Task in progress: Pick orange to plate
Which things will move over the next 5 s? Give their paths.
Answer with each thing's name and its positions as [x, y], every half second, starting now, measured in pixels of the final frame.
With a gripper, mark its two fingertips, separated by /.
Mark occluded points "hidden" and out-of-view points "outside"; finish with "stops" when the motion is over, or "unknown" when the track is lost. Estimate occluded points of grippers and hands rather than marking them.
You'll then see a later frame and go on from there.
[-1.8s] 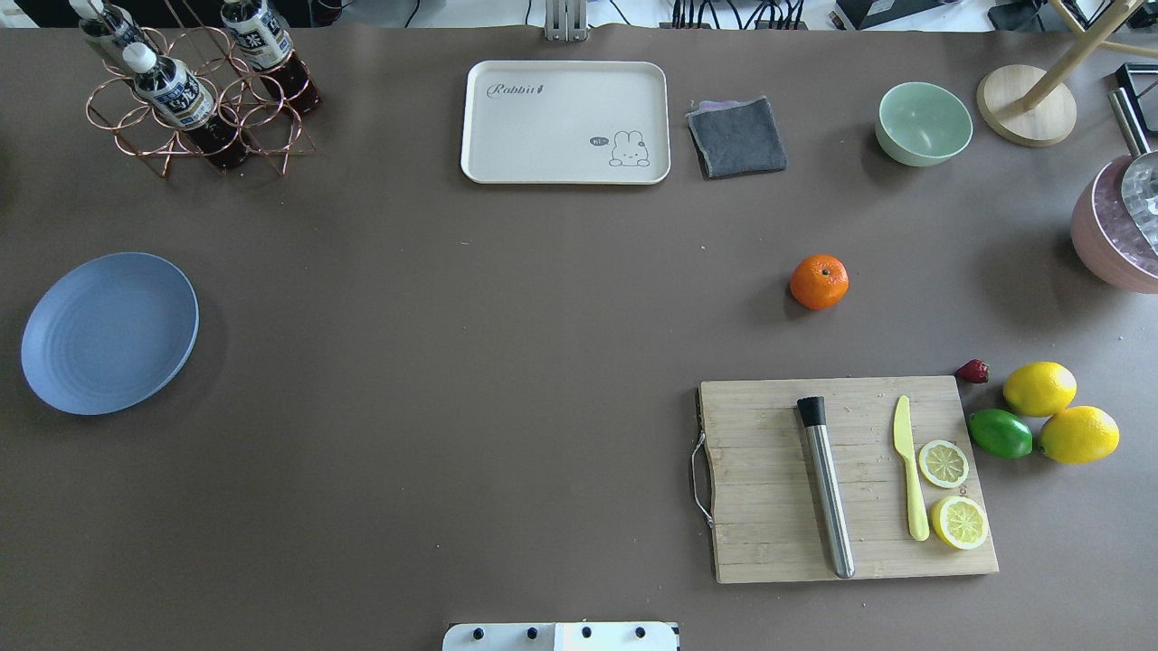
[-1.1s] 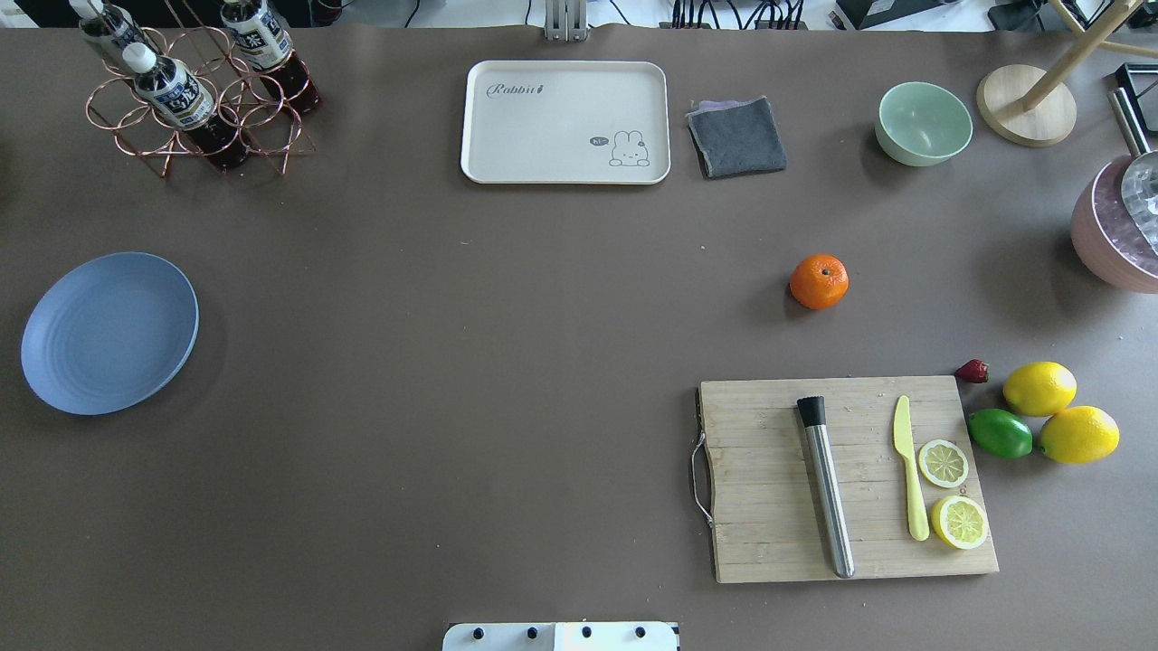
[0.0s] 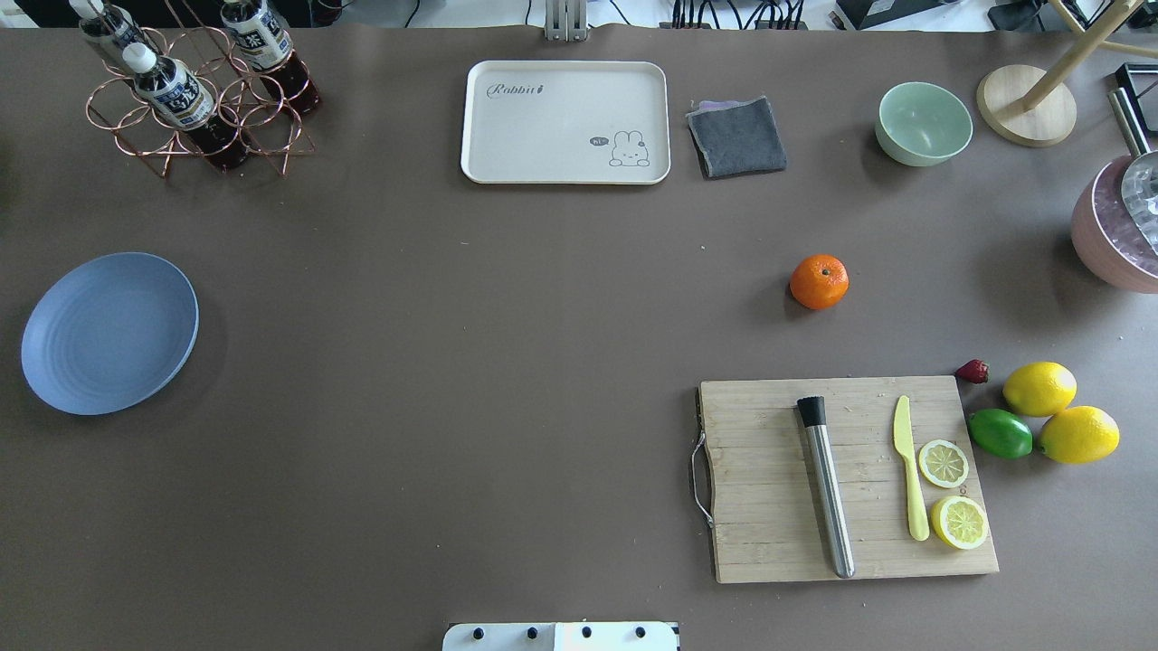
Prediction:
blue plate: [110, 333] [110, 333] [110, 333] [110, 333] [110, 333] [110, 333] [110, 333] [115, 330] [147, 315] [221, 287] [292, 277]
robot's left gripper: outside outside outside outside outside/[19, 267] [17, 280]/[59, 290] [36, 293]/[74, 301] [43, 298]/[72, 305] [72, 302]/[76, 303] [126, 269]/[129, 269] [226, 283]/[228, 282]
robot's right gripper: outside outside outside outside outside outside outside outside outside [1117, 239]/outside [898, 275]/[962, 266]

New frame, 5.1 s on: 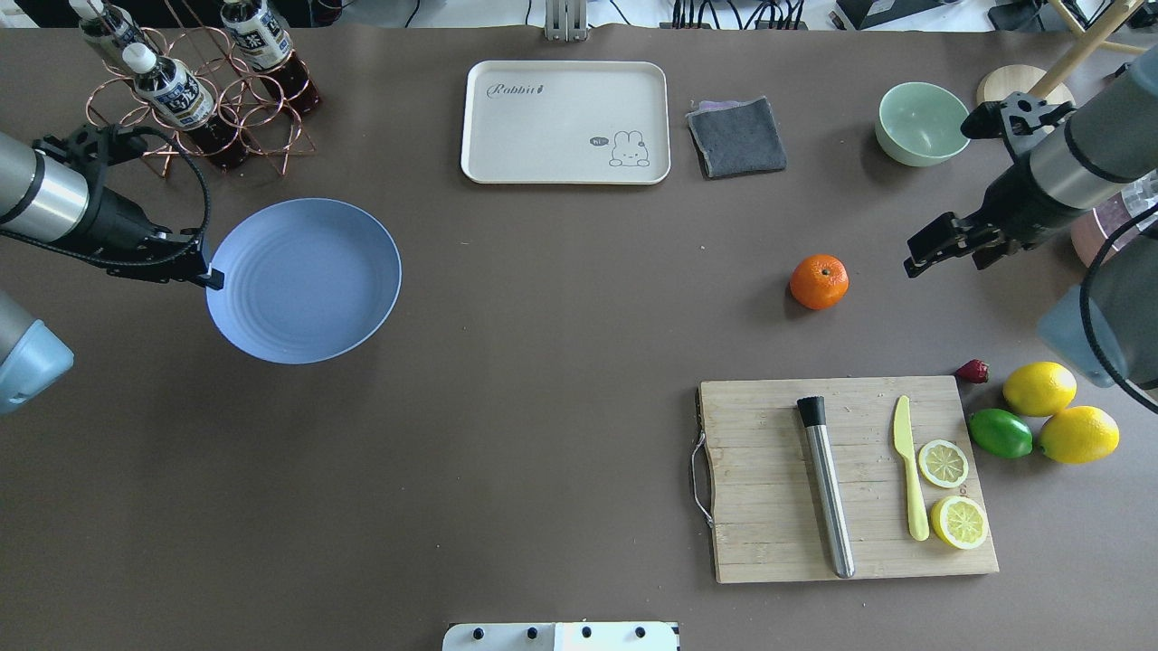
blue plate: [304, 280] [400, 302] [495, 364] [526, 398] [543, 409] stops
orange: [818, 282] [818, 282] [818, 282] [817, 282] [813, 282] [749, 284] [606, 353] [573, 397] [554, 427] stops
robot's left gripper: [247, 288]/[249, 287] [349, 324]/[351, 323] [409, 375]/[411, 374] [440, 408]/[442, 407] [456, 414]/[460, 413] [428, 405]/[478, 393] [345, 346]/[404, 332] [281, 330]/[340, 319] stops
robot's right gripper: [873, 282]/[936, 273] [813, 288]/[874, 277] [792, 285]/[851, 271] [786, 285]/[844, 271] [785, 283]/[833, 272] [725, 274]/[776, 270] [576, 344]/[634, 346] [524, 406]/[581, 407] [525, 422]/[580, 422] [528, 424]/[582, 424] [517, 418]/[583, 419]

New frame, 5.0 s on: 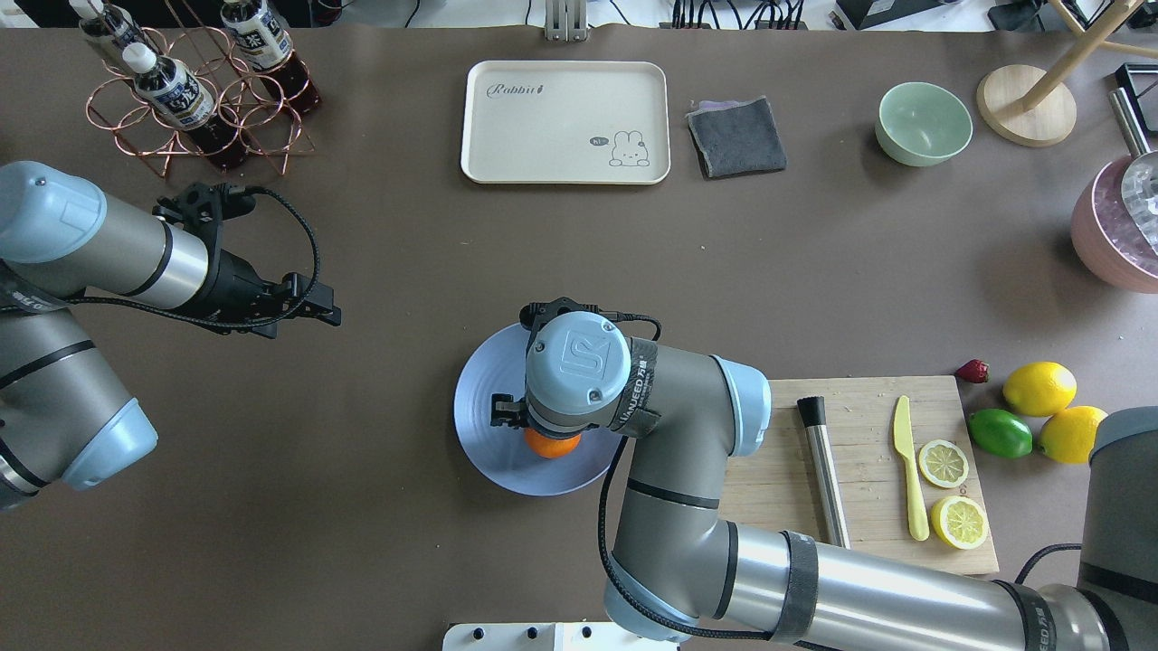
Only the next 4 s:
robot's left gripper: [278, 328]/[337, 317] [246, 309]/[305, 297] [55, 285]/[115, 280] outside outside outside outside outside outside
robot's right gripper: [519, 420]/[581, 420] [578, 360]/[652, 364] [841, 302]/[911, 291] [1149, 295]/outside outside outside stops

